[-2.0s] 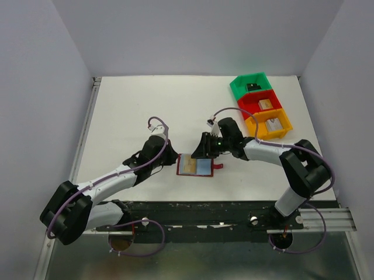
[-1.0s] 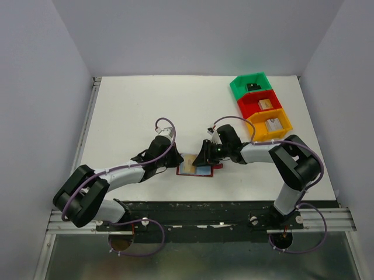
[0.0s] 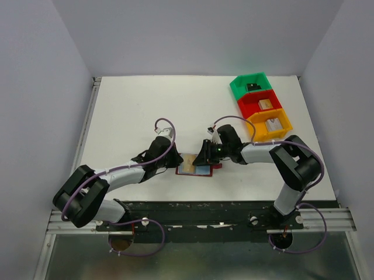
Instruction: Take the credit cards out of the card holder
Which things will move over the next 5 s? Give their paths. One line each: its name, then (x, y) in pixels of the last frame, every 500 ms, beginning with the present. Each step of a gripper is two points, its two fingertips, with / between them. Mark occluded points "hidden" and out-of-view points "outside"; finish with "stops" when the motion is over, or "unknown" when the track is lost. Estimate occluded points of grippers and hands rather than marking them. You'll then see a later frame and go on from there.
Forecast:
robot's right gripper: (193, 164)/(196, 164) (192, 162)/(195, 163) (192, 163)/(195, 164) (192, 163)/(196, 164) (192, 164)/(195, 165) (191, 162)/(194, 164) (191, 162)/(193, 164) (191, 162)/(194, 164) (188, 154)/(191, 156) (189, 158)/(192, 160) (189, 159)/(192, 161)

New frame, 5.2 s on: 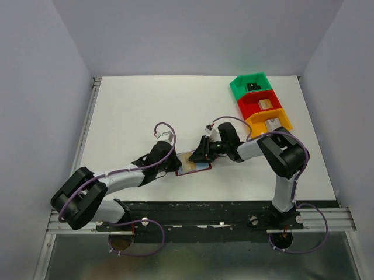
gold credit card: (187, 162) (187, 162) (186, 163) (186, 162) (186, 161) (187, 161) (189, 161) (190, 162) (191, 161) (192, 161) (195, 162)

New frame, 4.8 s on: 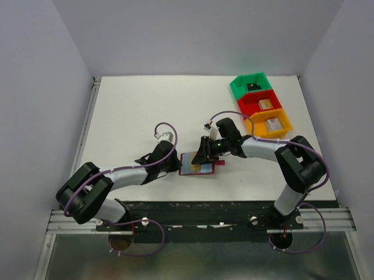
gold credit card: (195, 162) (196, 162) (199, 162) (203, 161) (208, 157) (200, 150) (196, 143) (193, 141) (194, 143) (195, 148) (195, 154)
robot's left gripper: (181, 164)/(181, 164) (181, 164)/(181, 164) (181, 164)/(181, 164) (181, 164)/(181, 164) (179, 158)/(182, 157) (179, 134)/(188, 138) (187, 147)/(190, 151) (190, 149)/(191, 149) (191, 150)/(191, 150) (189, 160)/(189, 160) (188, 164)/(188, 164)
robot's right gripper: (192, 163)/(195, 164) (194, 162)/(197, 162) (198, 163)/(199, 163) (203, 163)/(203, 163) (210, 156)/(210, 156) (202, 153)/(202, 153) (198, 146)/(198, 146) (194, 145)/(194, 145) (196, 142)/(197, 139) (202, 147)/(202, 143) (202, 150)/(202, 149)

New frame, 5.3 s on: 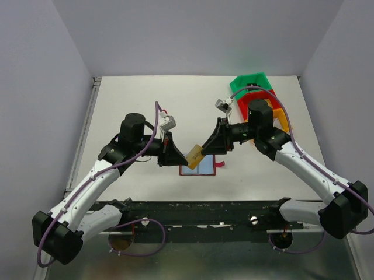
gold credit card: (195, 157) (200, 141) (206, 126) (212, 116) (213, 118) (212, 121) (210, 123) stops
robot's left gripper: (189, 163)/(189, 163) (188, 158)/(189, 163) (168, 146)/(176, 150) (165, 150)/(173, 151) (166, 147)/(174, 147) (166, 147)/(174, 147) (165, 146)/(173, 147) (161, 150)/(176, 148) (168, 155)/(181, 152) (170, 153)/(182, 151) (172, 154)/(182, 153)
robot's right gripper: (202, 152)/(201, 149) (199, 150)/(199, 150) (213, 123)/(213, 123) (216, 113)/(216, 113) (217, 115)/(217, 115) (217, 117)/(218, 118) (223, 119)/(228, 122) (211, 134)/(220, 136) (218, 162)/(227, 162) (220, 165)/(227, 165) (220, 163)/(220, 163)

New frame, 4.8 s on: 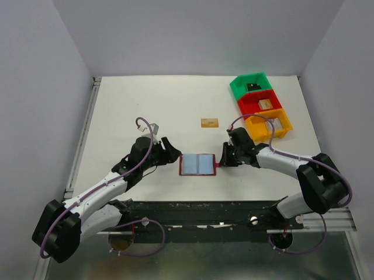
robot's left gripper: (171, 153)/(181, 152) (176, 156)/(187, 156) (179, 157)/(190, 156) (180, 159)/(191, 159) (181, 162)/(191, 161) (182, 162)/(193, 161) (194, 161)/(204, 163) (206, 162)/(216, 168) (180, 158)/(188, 158) (183, 153)/(184, 153) (185, 157)/(185, 157)
robot's right gripper: (220, 164)/(222, 164) (217, 159)/(217, 159) (215, 161)/(215, 161) (215, 161)/(215, 161) (214, 161)/(214, 161) (214, 161)/(214, 161) (214, 162)/(214, 162) (214, 163)/(214, 163) (217, 164)/(219, 164) (216, 151)/(218, 151) (198, 162)/(200, 162)

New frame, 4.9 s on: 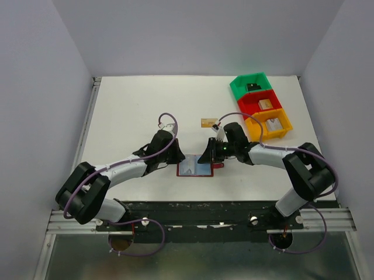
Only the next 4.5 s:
robot's left gripper: (185, 157)/(185, 157) (181, 161)/(181, 161) (180, 162)/(180, 162) (179, 161)/(179, 161) (180, 160)/(180, 160) (179, 160)/(179, 160) (179, 160)/(179, 160) (184, 158)/(184, 158) (187, 160)/(187, 160) (187, 162)/(187, 162)
robot's right gripper: (198, 162)/(199, 162) (193, 163)/(194, 164) (192, 165)/(195, 166) (192, 165)/(195, 166) (192, 164)/(197, 166) (192, 162)/(198, 164) (191, 159)/(198, 161) (191, 160)/(199, 162) stops

